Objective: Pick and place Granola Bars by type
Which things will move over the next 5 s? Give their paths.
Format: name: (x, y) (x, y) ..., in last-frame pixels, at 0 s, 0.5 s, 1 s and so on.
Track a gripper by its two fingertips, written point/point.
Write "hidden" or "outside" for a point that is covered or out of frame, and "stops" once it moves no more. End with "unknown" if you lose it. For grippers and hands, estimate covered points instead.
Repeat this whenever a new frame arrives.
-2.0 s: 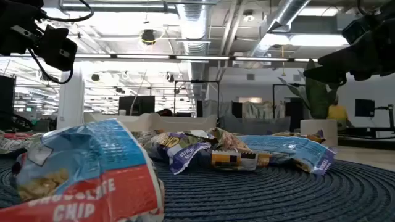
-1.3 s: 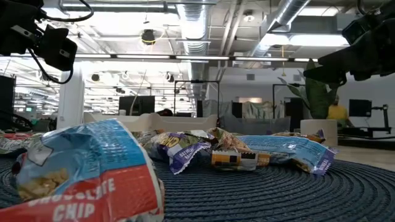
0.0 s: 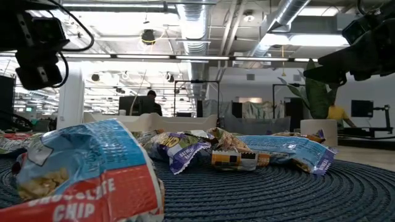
robot's left gripper: (66, 40)/(57, 10) (89, 30)/(84, 4) (104, 56)/(108, 38) (138, 57)/(147, 43) (140, 60)/(149, 46) (139, 59)/(146, 44) (129, 86)/(132, 72) (112, 119)/(102, 116) (117, 136)/(104, 137) (124, 136)/(112, 136) (121, 150)/(113, 152)
robot's right gripper: (318, 65)/(304, 76) (318, 65)/(304, 76) (314, 58)/(302, 72) (310, 27)/(303, 59) (309, 25)/(302, 56) (315, 6)/(304, 39) (310, 26)/(307, 56) (304, 44)/(303, 72) (297, 46)/(299, 73) (294, 43)/(297, 71) (291, 39)/(294, 68)

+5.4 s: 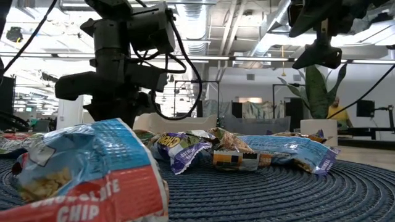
green granola bar: (139, 139) (158, 101) (140, 85) hidden hidden hidden hidden hidden hidden hidden hidden
purple oatmeal raisin bar: (178, 150) (178, 150) (178, 150) (178, 150) (178, 150) (178, 150) (178, 150) (178, 150) (178, 150) (178, 150) (170, 151)
blue bar with purple ends: (287, 152) (287, 152) (287, 152) (287, 152) (287, 152) (287, 152) (287, 152) (287, 152) (287, 152) (287, 152) (275, 149)
robot's left gripper: (124, 147)/(118, 148) (155, 111)/(155, 110) (131, 86)/(133, 86) (116, 90)/(118, 91) (120, 92)/(126, 91) (139, 69)/(137, 59) (174, 47)/(168, 35) (209, 74)/(199, 69) (213, 117)/(196, 117) (235, 130)/(217, 134) (224, 146)/(210, 151)
robot's right gripper: (291, 38)/(294, 68) (290, 38)/(293, 67) (289, 35)/(291, 65) (288, 35)/(291, 65) (288, 35)/(291, 65) (291, 36)/(292, 66) (299, 41)/(297, 71) (313, 49)/(308, 78) (335, 72)/(329, 94) (337, 74)/(331, 95) (338, 73)/(332, 95)

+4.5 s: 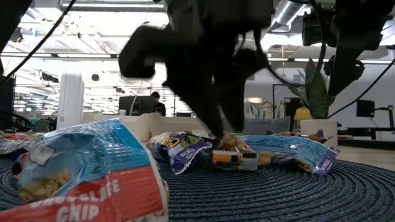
orange and white granola bar: (238, 154) (239, 153) (223, 133) (196, 100) (169, 67) (142, 77) hidden hidden hidden hidden hidden
white and silver granola bar: (199, 140) (192, 141) (189, 142) stops
purple oatmeal raisin bar: (178, 150) (170, 151) (165, 151) (163, 150) stops
blue bar with purple ends: (287, 152) (275, 149) (268, 149) (265, 149) (261, 149) stops
robot's left gripper: (235, 130)/(217, 134) (224, 146)/(210, 151) (212, 143)/(211, 143) (206, 87)/(206, 87) (159, 67)/(160, 68) (135, 77)/(135, 77) (127, 80)/(130, 80) (128, 86)/(130, 85) (157, 26)/(159, 21) (151, 34)/(153, 26) (145, 33)/(146, 23)
robot's right gripper: (337, 74)/(331, 95) (338, 73)/(332, 95) (339, 72)/(333, 95) (339, 73)/(333, 95) (339, 73)/(333, 95) (338, 73)/(334, 95) (338, 73)/(334, 95) (336, 73)/(333, 95) (333, 84)/(328, 100) (331, 92)/(324, 117) (262, 107)/(273, 131)

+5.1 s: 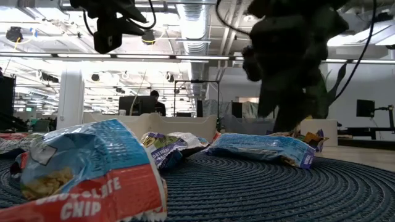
orange and silver granola bar: (295, 141) (293, 141) (256, 109) (220, 78) (194, 54) (179, 39) (182, 40) (183, 40) (179, 44) (157, 60) (125, 81)
blue and red chocolate chip bar: (90, 173) (90, 173) (82, 173) (75, 174) stops
robot's left gripper: (144, 32)/(145, 22) (141, 28)/(142, 18) (141, 28)/(142, 18) (141, 28)/(142, 17) (151, 38)/(156, 28) (163, 40)/(170, 22) (172, 41)/(177, 25) (173, 37)/(174, 34) (173, 38)/(174, 34) (155, 53)/(157, 50) (116, 76)/(117, 75)
robot's right gripper: (259, 120)/(273, 140) (262, 146)/(278, 156) (275, 150)/(278, 152) (225, 100)/(227, 102) (177, 46)/(179, 48) (174, 41)/(175, 43) (174, 41)/(175, 43) (174, 42)/(175, 44) (171, 35)/(176, 42) (189, 39)/(201, 52) (206, 48)/(216, 58)

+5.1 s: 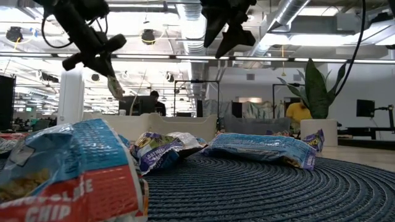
white and silver granola bar: (185, 142) (185, 142) (185, 142) (185, 142) (183, 143) (182, 145) (186, 146) (184, 125) (170, 82) (156, 41) (152, 29)
blue and red chocolate chip bar: (72, 175) (72, 175) (72, 175) (72, 175) (72, 175) (85, 173) (113, 170) (129, 168) stops
purple oatmeal raisin bar: (154, 151) (154, 151) (154, 151) (154, 151) (154, 151) (160, 150) (169, 148) stops
green and red granola bar: (9, 144) (9, 144) (9, 144) (9, 144) (9, 144) (16, 143) (33, 142) (42, 142) stops
robot's left gripper: (111, 79)/(113, 78) (111, 87)/(117, 84) (128, 69)/(132, 62) (128, 40)/(128, 29) (124, 29)/(124, 17) (122, 22)/(121, 8) (120, 15)/(118, 2) (120, 15)/(118, 2) (120, 15)/(118, 2) (124, 32)/(126, 18) (136, 37)/(142, 14)
robot's right gripper: (206, 48)/(216, 58) (206, 49)/(215, 57) (216, 42)/(223, 52) (204, 24)/(214, 44) (165, 71)/(187, 93) (164, 136)/(187, 149) (178, 143)/(191, 149) (183, 144)/(185, 145) (169, 95)/(169, 95) (157, 39)/(157, 39) (152, 25)/(152, 25)

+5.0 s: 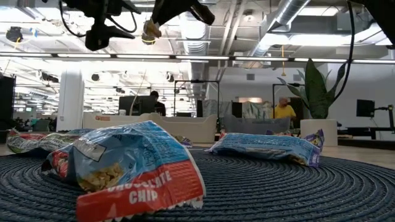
white and silver granola bar: (152, 29) (148, 26) (148, 26) (146, 29) (144, 38) (130, 73) (122, 89) hidden hidden hidden hidden
robot's left gripper: (135, 37)/(141, 14) (155, 24)/(157, 0) (153, 22)/(154, 13) (153, 19)/(153, 16) (151, 25)/(151, 22) (133, 67)/(134, 66) (122, 84)/(124, 83) (121, 87)/(128, 82) (138, 52)/(141, 44) (143, 8)/outside outside
robot's right gripper: (153, 26)/(153, 26) (151, 24)/(151, 24) (151, 25)/(151, 25) (150, 24)/(150, 24) (155, 12)/(169, 27) (210, 17)/(222, 28) (213, 17)/(224, 26) (213, 17)/(224, 26) (227, 9)/(231, 17) (280, 26)/(282, 33) (311, 94)/(315, 97)

